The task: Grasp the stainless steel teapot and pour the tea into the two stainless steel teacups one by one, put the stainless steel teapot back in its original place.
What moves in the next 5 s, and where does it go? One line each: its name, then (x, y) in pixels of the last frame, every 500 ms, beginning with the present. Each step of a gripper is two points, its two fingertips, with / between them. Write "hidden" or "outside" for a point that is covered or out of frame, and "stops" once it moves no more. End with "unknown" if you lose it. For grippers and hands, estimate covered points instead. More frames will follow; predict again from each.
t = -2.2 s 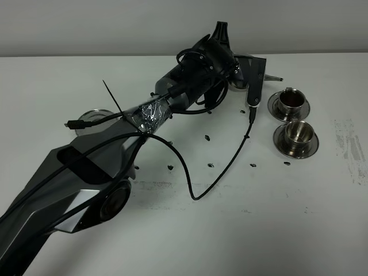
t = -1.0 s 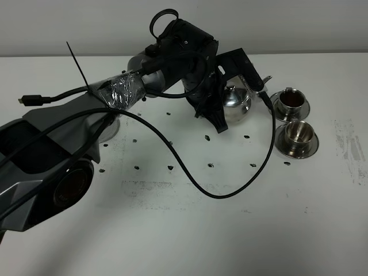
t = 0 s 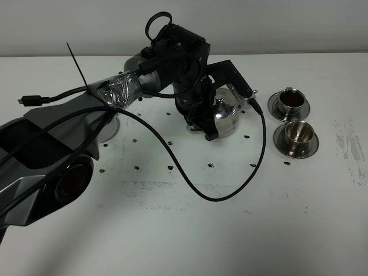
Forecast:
stainless steel teapot: (220, 112) (232, 108) (243, 104) (247, 103) (250, 104) (252, 104) (254, 103) (257, 103) (259, 101) (259, 97) (260, 95)
black robot gripper: (194, 121)/(200, 126) (205, 113)/(209, 118) (215, 105)/(218, 111) (221, 100)/(222, 107) (225, 97)/(225, 104) (229, 94)/(227, 101) (232, 90)/(230, 97) (237, 88)/(234, 94) (239, 83)/(236, 89) (241, 78)/(237, 84) (241, 76)/(238, 81)

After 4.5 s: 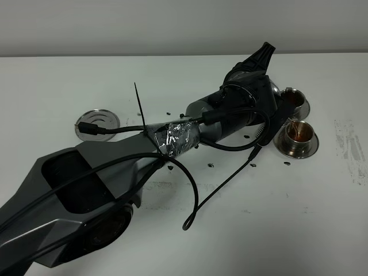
stainless steel teapot: (259, 97) (260, 95) (260, 93) (260, 91) (261, 90) (263, 89) (264, 89) (265, 92) (263, 93) (259, 106) (255, 130)
black robot gripper: (241, 78)/(237, 84) (241, 76)/(238, 81) (242, 73)/(239, 79) (242, 71)/(239, 77) (243, 69)/(239, 75) (245, 68)/(242, 74) (246, 67)/(243, 73) (246, 73)/(242, 79) (239, 82)/(238, 89) (231, 104)/(232, 110) (225, 134)/(229, 139)

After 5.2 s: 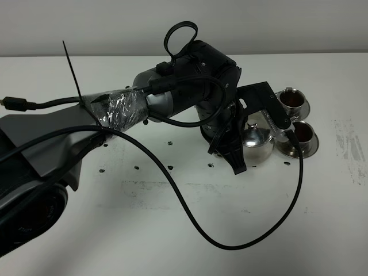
stainless steel teapot: (253, 139) (242, 143) (238, 140) (211, 103) (153, 86) (99, 87) (88, 101) (90, 110) (93, 112) stops
black robot gripper: (222, 146)/(227, 151) (214, 150)/(219, 156) (210, 148)/(215, 153) (182, 117)/(188, 122) (127, 104)/(133, 108) (77, 107)/(83, 111) (69, 122)/(76, 124) (74, 129)/(81, 132) (78, 132)/(85, 134) stops

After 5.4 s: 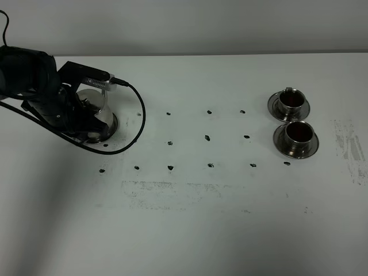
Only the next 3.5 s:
black robot gripper: (79, 133)/(87, 135) (74, 129)/(90, 133) (48, 122)/(68, 127) (18, 113)/(41, 120) outside outside outside outside

